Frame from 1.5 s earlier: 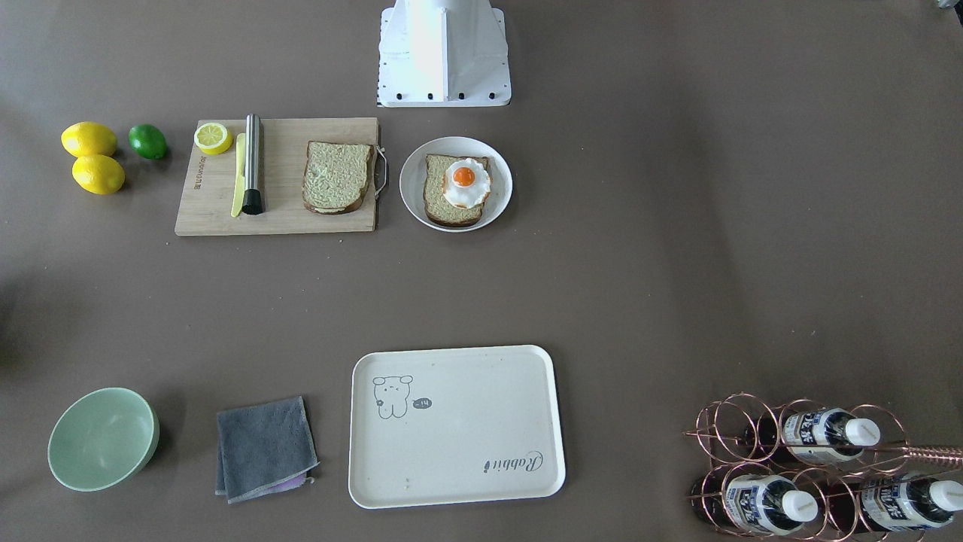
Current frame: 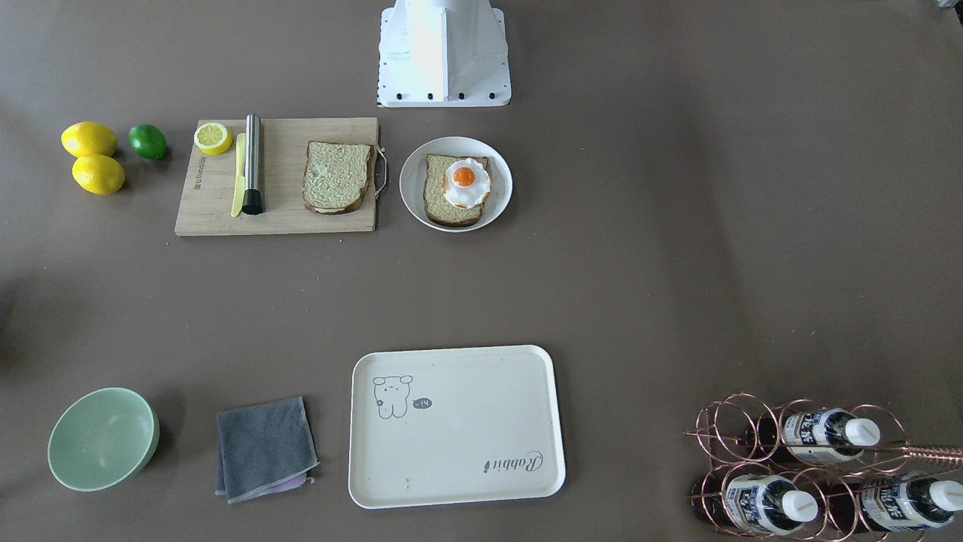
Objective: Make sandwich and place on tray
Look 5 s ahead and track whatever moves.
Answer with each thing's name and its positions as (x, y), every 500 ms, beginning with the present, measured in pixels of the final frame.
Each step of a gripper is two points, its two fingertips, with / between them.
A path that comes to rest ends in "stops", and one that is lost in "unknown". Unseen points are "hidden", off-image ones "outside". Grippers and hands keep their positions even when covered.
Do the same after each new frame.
robot's left gripper: outside outside outside outside outside outside outside outside/(960, 204) (902, 245)/(852, 235) (806, 263)/(761, 259) (690, 212)/(644, 207)
robot's right gripper: outside outside outside outside outside outside outside outside outside (55, 256)/outside (177, 220)/(123, 237)

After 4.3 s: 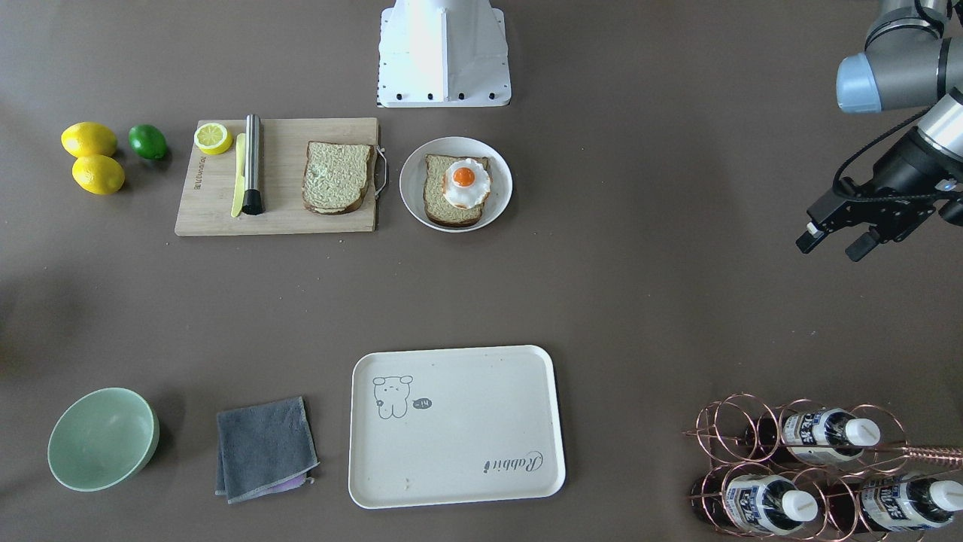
robot's left gripper: (848, 257)/(801, 249) (752, 246)/(707, 244) (627, 179)/(581, 170) (562, 135)/(517, 120) (542, 122)/(497, 106) (538, 123)/(493, 107) stops
robot's right gripper: outside (125, 240)/(68, 256) (222, 197)/(170, 214) (260, 178)/(211, 193) (298, 169)/(250, 184) (327, 159)/(280, 174) (326, 161)/(280, 176) (326, 164)/(280, 178) (324, 169)/(279, 182) (328, 170)/(284, 182) (330, 171)/(294, 181)

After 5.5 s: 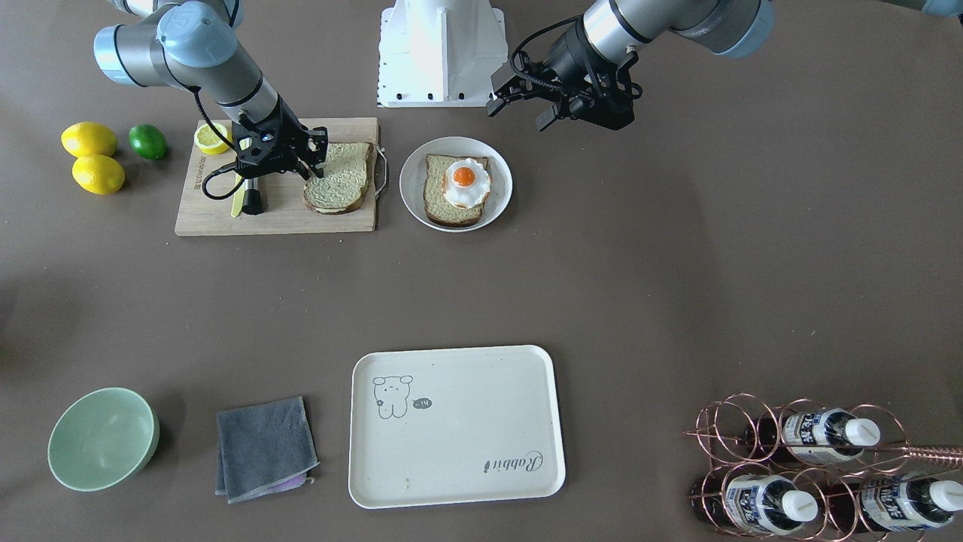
plain bread slice: (339, 176) (340, 177) (342, 178) (349, 181) (372, 186) (395, 192) (416, 185) (436, 176) (443, 180) (449, 184) (456, 188)
robot's left gripper: (536, 128)/(490, 114) (536, 135)/(490, 122) (533, 140)/(487, 128) (534, 144)/(488, 133) stops
robot's right gripper: (321, 176)/(309, 179) (317, 176)/(313, 177) (312, 176)/(309, 177) (317, 178)/(314, 179) (337, 185)/(335, 186) (364, 190)/(361, 191) (388, 186)/(386, 187) (408, 175)/(405, 176) (425, 171)/(423, 172) (433, 178)/(430, 179) (446, 172)/(414, 182)

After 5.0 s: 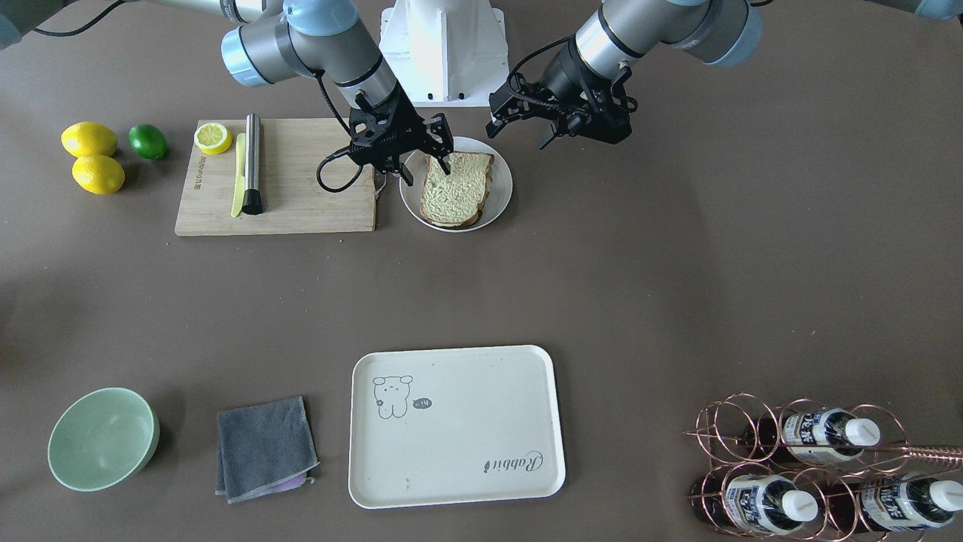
robot's left gripper: (536, 147)/(491, 136) (549, 158)/(504, 149) (553, 159)/(509, 152) (542, 161)/(505, 155) (538, 170)/(506, 166) (531, 183)/(508, 180) (523, 183)/(501, 180) (518, 183)/(502, 181) (514, 183)/(505, 181) (516, 185)/(506, 184) (506, 183)/(505, 183)
robot's right gripper: (446, 172)/(413, 182) (434, 165)/(387, 181) (385, 152)/(336, 169) (345, 117)/(298, 139) (326, 103)/(279, 127) (324, 107)/(277, 130) (320, 113)/(273, 136) stops

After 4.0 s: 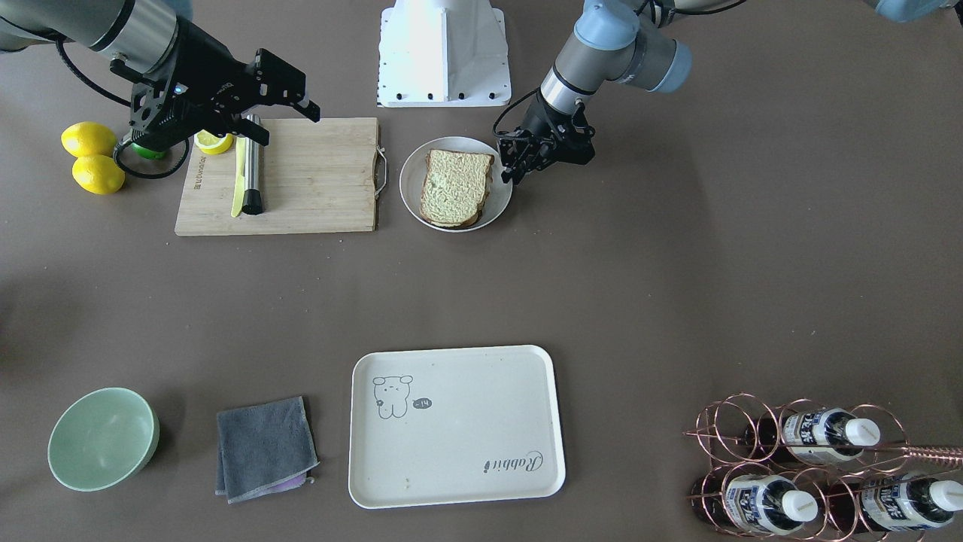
plain bread slice: (456, 188) (454, 188) (452, 187) (450, 187) (447, 200) (446, 224) (449, 256) (451, 268) (457, 342) (463, 427) (460, 432)
white round plate: (456, 184) (454, 183) (452, 183) (450, 182) (446, 195) (445, 219) (449, 250) (451, 262) (455, 335) (460, 419) (458, 424)
bread slice with fried egg: (456, 190) (454, 190) (452, 190) (450, 190) (447, 202) (447, 225) (450, 256) (452, 268) (458, 341) (463, 425) (460, 430)
robot's left gripper: (514, 182)/(504, 181) (516, 185)/(506, 184) (507, 184)/(504, 183) (504, 182)/(503, 181) (500, 180)/(499, 179) (503, 208)/(502, 208) (509, 233)/(507, 233) (500, 282)/(498, 283) (507, 348)/(506, 349) (512, 377)/(511, 377) (509, 381)/(508, 382)
robot's right gripper: (317, 117)/(270, 140) (318, 118)/(272, 141) (318, 119)/(271, 141) (317, 119)/(270, 141) (314, 116)/(268, 139) (304, 125)/(257, 149) (288, 159)/(237, 181) (270, 198)/(217, 215) (263, 220)/(209, 233) (256, 237)/(202, 249) (254, 244)/(200, 254)

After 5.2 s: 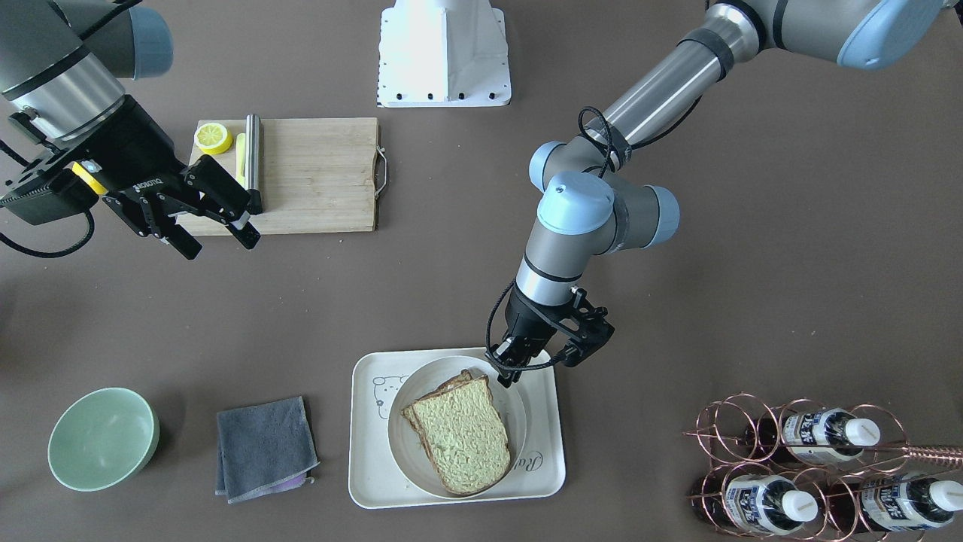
robot's left gripper: (515, 378)/(502, 386) (545, 366)/(506, 389) (575, 330)/(536, 348) (650, 263)/(609, 276) (770, 234)/(724, 245) (959, 189)/(898, 198) outside outside outside stops
robot's right gripper: (255, 244)/(201, 255) (259, 245)/(204, 256) (229, 254)/(173, 263) (132, 270)/(69, 276) outside outside outside outside outside stops

